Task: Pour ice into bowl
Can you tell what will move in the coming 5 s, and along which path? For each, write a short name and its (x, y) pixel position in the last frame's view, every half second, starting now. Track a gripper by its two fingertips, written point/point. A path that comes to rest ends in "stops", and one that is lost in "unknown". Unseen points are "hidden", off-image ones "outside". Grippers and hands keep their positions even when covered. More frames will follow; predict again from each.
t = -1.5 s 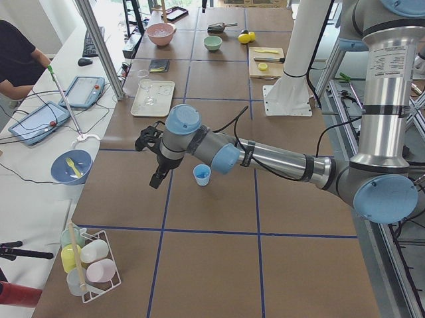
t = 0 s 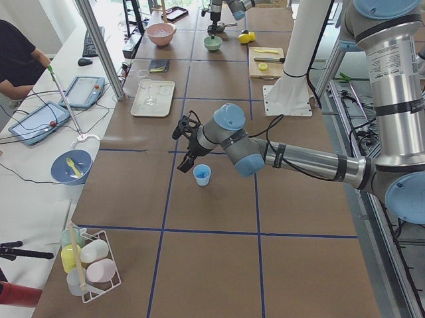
light blue cup: (202, 175) (202, 175) (202, 175) (202, 175) (202, 175) (202, 175) (202, 175) (202, 175) (200, 170) (197, 163) (194, 155)
green bowl: (212, 43) (212, 44) (210, 48) (207, 53) (207, 61) (211, 71) (214, 77) (215, 88) (215, 97) (212, 105) (210, 113)
robot's left gripper: (180, 169)/(189, 151) (180, 169)/(189, 152) (180, 169)/(189, 152) (191, 171)/(198, 154) (204, 172)/(208, 155) (210, 182)/(212, 166) (204, 182)/(206, 167) (201, 183)/(203, 168) (199, 183)/(201, 169) (195, 173)/(197, 163) (191, 162)/(194, 152)
robot's right gripper: (214, 41)/(215, 37) (215, 43)/(216, 42) (215, 41)/(215, 41) (209, 43)/(209, 43) (212, 62)/(213, 62) (217, 69)/(217, 69) (219, 74)/(219, 73) (221, 85)/(221, 85) (221, 95)/(221, 95) (218, 103)/(219, 103) (215, 110)/(215, 109)

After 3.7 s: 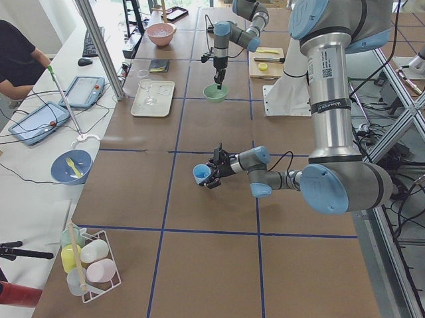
light blue cup: (202, 175) (199, 167) (196, 160) (194, 153) (195, 145) (201, 131) (207, 120) (207, 118) (206, 115) stops
green bowl: (216, 93) (214, 100) (211, 108) (210, 115) stops
robot's left gripper: (200, 184)/(202, 169) (198, 181)/(200, 169) (192, 167)/(195, 157) (190, 159)/(193, 150) (190, 151)/(194, 142) (195, 133)/(198, 126) (204, 122)/(207, 120) (204, 114)/(208, 117) (203, 110)/(206, 117) (202, 108)/(205, 118) (201, 109)/(203, 120)
robot's right gripper: (221, 89)/(221, 89) (220, 98)/(220, 98) (218, 107)/(218, 106) (214, 110)/(215, 109) (213, 105)/(217, 99) (216, 88)/(219, 82) stops

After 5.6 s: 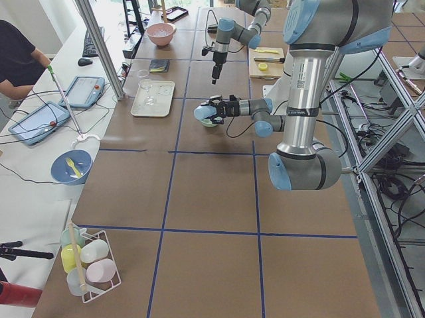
light blue cup: (205, 112) (205, 110) (206, 109) (206, 107) (206, 106) (205, 112) (203, 118) (199, 125) (194, 133) (192, 149) (190, 164)
robot's left gripper: (201, 106)/(202, 118) (201, 106)/(202, 118) (201, 102)/(203, 114) (203, 103)/(207, 113) (200, 101)/(205, 110) (196, 109)/(203, 113) (196, 119)/(203, 117) (197, 130)/(203, 125) (189, 139)/(194, 133) (185, 148)/(190, 140) (187, 170)/(192, 160)
robot's right gripper: (215, 85)/(218, 80) (215, 85)/(218, 80) (215, 85)/(219, 80) (215, 85)/(219, 80) (216, 86)/(220, 81) (218, 87)/(222, 82) (215, 93)/(219, 88) (208, 102)/(213, 96) (209, 110)/(214, 104) (213, 114)/(217, 109) (214, 112)/(214, 112)

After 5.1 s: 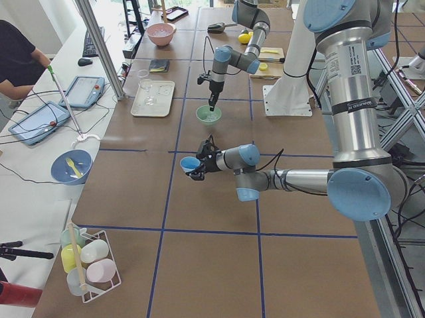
light blue cup: (190, 166) (193, 171) (196, 176) (199, 179) (200, 180) stops
green bowl: (209, 115) (207, 101) (205, 87) (205, 77) (206, 72) (206, 67) (208, 62) (208, 52) (211, 45) (214, 39) (217, 41)
robot's left gripper: (187, 173)/(192, 162) (186, 184)/(189, 171) (192, 186)/(194, 174) (198, 186)/(200, 174) (198, 187)/(201, 173) (198, 186)/(202, 169) (198, 175)/(203, 160) (185, 167)/(192, 152) (177, 161)/(186, 148) (174, 164)/(185, 151) (174, 163)/(185, 151)
robot's right gripper: (213, 111)/(213, 111) (208, 100)/(208, 100) (209, 84)/(209, 83) (208, 75)/(209, 75) (209, 69)/(209, 68) (210, 64)/(210, 64) (211, 58)/(211, 58) (209, 46)/(210, 46) (211, 36)/(211, 35) (215, 36)/(215, 35) (218, 38)/(218, 37)

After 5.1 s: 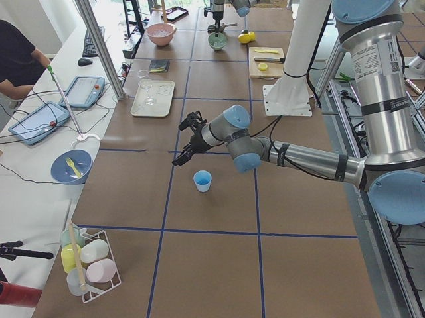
robot's left gripper: (174, 163)/(185, 151) (174, 169)/(185, 157) (171, 177)/(184, 165) (175, 196)/(190, 181) (185, 211)/(197, 191) (183, 218)/(194, 197) (178, 218)/(188, 196) (168, 219)/(178, 197) (173, 225)/(182, 202) (177, 229)/(186, 206) (177, 229)/(186, 206)
robot's right gripper: (218, 38)/(218, 37) (217, 34)/(217, 28) (216, 19)/(215, 12) (220, 6)/(218, 1) (222, 4)/outside (222, 4)/outside (222, 1)/outside (222, 1)/outside (221, 1)/outside (217, 0)/outside outside

